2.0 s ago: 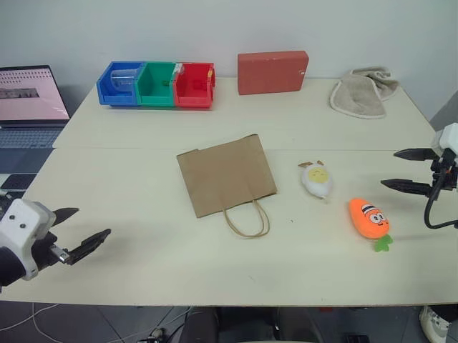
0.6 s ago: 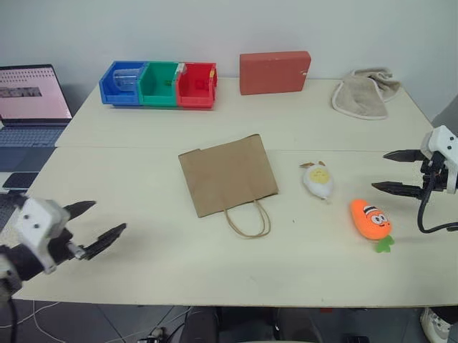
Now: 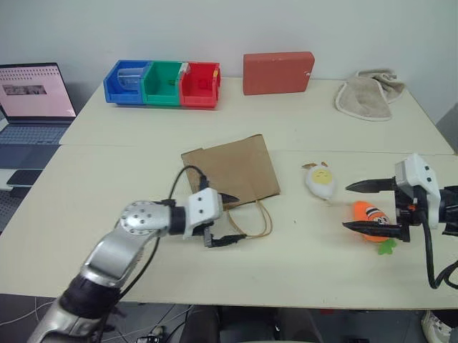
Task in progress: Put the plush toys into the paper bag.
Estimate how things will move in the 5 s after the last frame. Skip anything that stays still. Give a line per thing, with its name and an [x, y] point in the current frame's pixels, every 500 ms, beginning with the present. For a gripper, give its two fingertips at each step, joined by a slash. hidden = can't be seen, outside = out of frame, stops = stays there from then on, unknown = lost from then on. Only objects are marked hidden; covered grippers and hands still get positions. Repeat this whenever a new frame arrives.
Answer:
brown paper bag: [230, 177] [232, 177] [232, 177] [233, 175] [236, 174] [238, 172] [235, 164] [232, 165] [229, 161] stops
left gripper: [240, 199]/[247, 236] [252, 208]/[255, 242] [254, 222]/[256, 231] [257, 211]/[258, 214] [261, 192]/[262, 195] [263, 175]/[263, 178] [248, 97]/[248, 101] [248, 116]/[249, 119] [252, 121]/[253, 124] [250, 126]/[251, 130] [252, 130]/[253, 134]
right gripper: [345, 188]/[342, 224] [339, 199]/[337, 237] [331, 204]/[329, 242] [304, 198]/[301, 226] [265, 192]/[263, 203] [243, 190]/[240, 194] [248, 186]/[246, 189] [249, 182]/[247, 185] [245, 177]/[243, 180] [244, 171]/[242, 174] [241, 176]/[239, 179]

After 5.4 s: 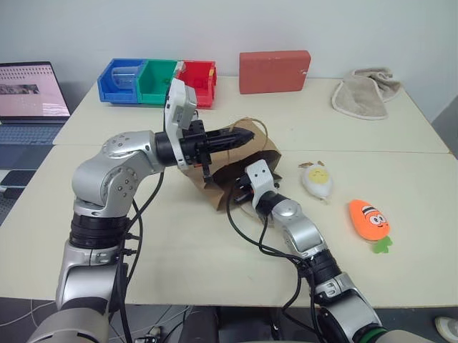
white and yellow egg plush: [316, 180] [316, 180] [317, 181] hidden [319, 181] [319, 180] [298, 190] [248, 174] [238, 175] stops
left gripper: [253, 133]/[254, 136] [243, 95]/[244, 99] [246, 125]/[246, 128] [252, 149]/[252, 152] [251, 157]/[252, 161] [248, 152]/[249, 155] [245, 153]/[246, 156] [251, 151]/[252, 154] [253, 151]/[253, 154] [256, 151]/[256, 154] [256, 151]/[256, 154]
right gripper: [238, 179]/[236, 182] [238, 179]/[236, 182] [241, 170]/[238, 174] [264, 167]/[263, 171] [305, 168]/[298, 176] [319, 177]/[312, 187] [310, 191]/[312, 199] [255, 175]/[256, 182] [240, 173]/[238, 179] [262, 178]/[260, 207] [332, 193]/[328, 229]

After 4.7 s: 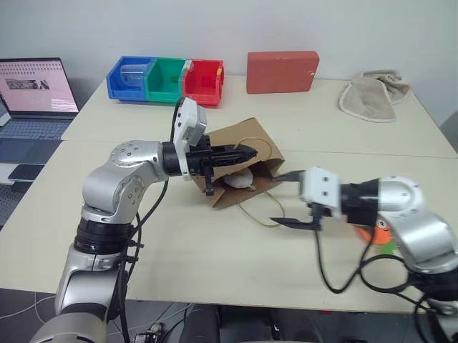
brown paper bag: [238, 164] [237, 164] [237, 164] [238, 164] [235, 164] [225, 164] [223, 164] [223, 164] [221, 164] stops
white and yellow egg plush: [238, 177] [236, 177] [237, 177] [237, 178] [236, 176] [229, 171] [227, 172] [226, 174] [224, 174] [223, 174] [221, 176]
orange carrot plush: [376, 227] [374, 224] [336, 214] [291, 201] [254, 176] [250, 167] [249, 171] [251, 173] [249, 173] [248, 173] [233, 184]
left gripper: [257, 151]/[257, 154] [256, 151]/[256, 154] [256, 149]/[256, 153] [257, 147]/[257, 150] [257, 148]/[257, 151] [258, 149]/[258, 153] [257, 149]/[257, 152] [254, 149]/[254, 152] [250, 148]/[250, 152] [248, 148]/[248, 152] [246, 147]/[246, 151]
right gripper: [271, 179]/[269, 219] [372, 202]/[367, 237] [339, 198]/[337, 223] [297, 193]/[296, 205] [259, 174]/[257, 181] [251, 165]/[248, 172] [251, 163]/[246, 179] [258, 162]/[249, 192] [261, 166]/[251, 196] [255, 166]/[247, 185] [243, 181]/[242, 186]

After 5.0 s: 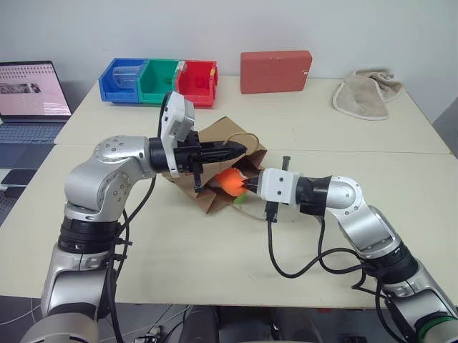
brown paper bag: [218, 164] [218, 164] [217, 164] [215, 163] [215, 163] [214, 164] [223, 162] [242, 159] [247, 156] [244, 154] [249, 154]
orange carrot plush: [233, 184] [226, 177] [237, 166] [233, 176] [238, 170] [235, 172] [245, 167] [267, 153] [272, 142] [265, 139] [268, 140]
left gripper: [246, 147]/[246, 151] [245, 149]/[245, 152] [245, 148]/[245, 152] [245, 148]/[245, 152] [246, 146]/[246, 150] [246, 147]/[246, 150] [247, 138]/[247, 141] [249, 113]/[250, 117] [231, 112]/[237, 121] [182, 129]/[199, 151] [208, 149]/[224, 171]
right gripper: [243, 181]/[242, 186] [233, 169]/[231, 176] [245, 160]/[242, 167] [243, 167]/[239, 179] [261, 167]/[252, 192] [271, 187]/[264, 202] [276, 181]/[274, 185] [304, 154]/[303, 157] [316, 138]/[313, 150] [329, 130]/[319, 163] [303, 156]/[302, 194]

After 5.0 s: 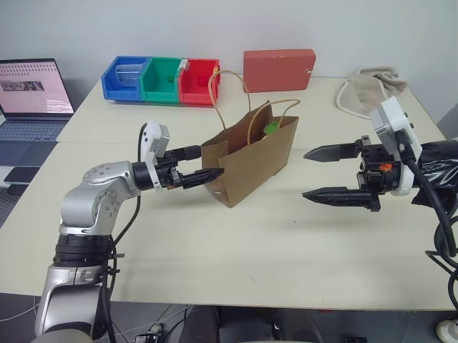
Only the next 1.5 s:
brown paper bag: [249, 154] [254, 157] [260, 160] [267, 164]
orange carrot plush: [268, 140] [273, 143] [281, 146] [288, 149]
left gripper: [208, 149]/[224, 171] [217, 153]/[230, 169] [228, 156]/[236, 166] [238, 159]/[241, 162]
right gripper: [303, 156]/[302, 194] [310, 155]/[306, 193] [319, 153]/[312, 193] [328, 152]/[318, 192]

